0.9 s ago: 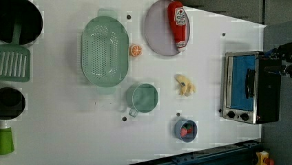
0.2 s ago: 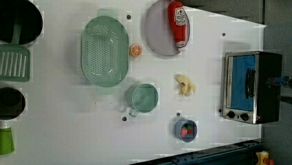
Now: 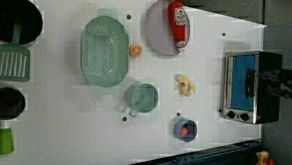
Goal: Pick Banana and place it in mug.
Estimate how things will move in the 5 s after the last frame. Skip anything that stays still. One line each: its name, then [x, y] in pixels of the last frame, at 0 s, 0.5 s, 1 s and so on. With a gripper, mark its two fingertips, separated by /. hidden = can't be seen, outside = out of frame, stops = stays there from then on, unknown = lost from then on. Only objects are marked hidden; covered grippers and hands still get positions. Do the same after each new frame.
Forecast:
yellow peeled toy banana: [185, 85] [185, 85] [185, 85] [184, 85] [201, 85] [223, 84] [228, 87] [197, 99] [169, 98] [154, 97] [143, 99]
black robot gripper: [258, 74]/[267, 90] [217, 86]/[218, 93] [190, 92]/[186, 94] [185, 88]/[181, 90] [200, 87]/[196, 89] [220, 86]/[217, 88] [225, 90]/[222, 91] [194, 102]/[191, 104] [167, 100]/[164, 102] [153, 99]/[149, 100] [149, 96]/[146, 97]

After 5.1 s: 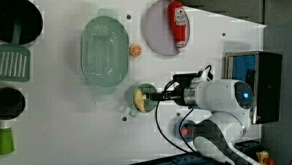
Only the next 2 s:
black robot gripper: [148, 95]/[146, 97] [189, 81]/[186, 82] [256, 78]/[254, 79] [283, 79]/[281, 80] [285, 82]/[283, 83]

